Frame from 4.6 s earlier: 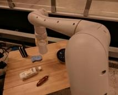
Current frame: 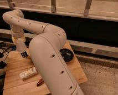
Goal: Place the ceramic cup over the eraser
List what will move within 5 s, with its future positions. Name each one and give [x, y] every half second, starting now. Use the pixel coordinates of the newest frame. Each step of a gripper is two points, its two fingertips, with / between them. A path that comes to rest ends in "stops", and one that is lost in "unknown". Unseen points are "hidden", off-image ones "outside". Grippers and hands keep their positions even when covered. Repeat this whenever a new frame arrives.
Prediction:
white ceramic cup: [21, 46] [18, 44] [18, 43] [19, 42] [20, 42] [20, 43] [20, 44] [21, 44] [21, 45] [22, 45] [22, 46]
robot's right gripper: [20, 44]/[21, 44] [17, 42]/[18, 42] [17, 41]/[18, 40] [18, 41]/[19, 40] [20, 40]/[20, 40] [21, 40]/[22, 40] [22, 41]/[23, 41] [22, 42]/[22, 42] [21, 44]/[22, 43] [20, 45]/[24, 43] [17, 46]/[27, 43]

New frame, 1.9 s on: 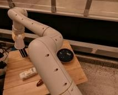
white ceramic cup: [20, 42] [20, 43] [20, 44] [21, 44] [21, 45] [22, 45] [22, 46] [22, 47] [22, 47] stops
robot's right gripper: [19, 40]/[20, 40] [21, 40]/[21, 40] [22, 41]/[23, 41] [22, 42]/[23, 41] [21, 43]/[22, 43] [21, 45]/[23, 44] [18, 45]/[27, 43] [19, 45]/[26, 43] [20, 46]/[26, 44] [18, 46]/[27, 43] [20, 46]/[27, 44]

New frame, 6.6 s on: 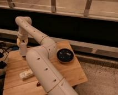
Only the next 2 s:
white ceramic cup: [23, 49] [24, 50] [24, 50] [23, 51] [22, 52]
robot's right gripper: [19, 48]/[27, 46] [21, 48]/[26, 46] [19, 48]/[27, 46] [18, 49]/[29, 45] [17, 50]/[28, 46]

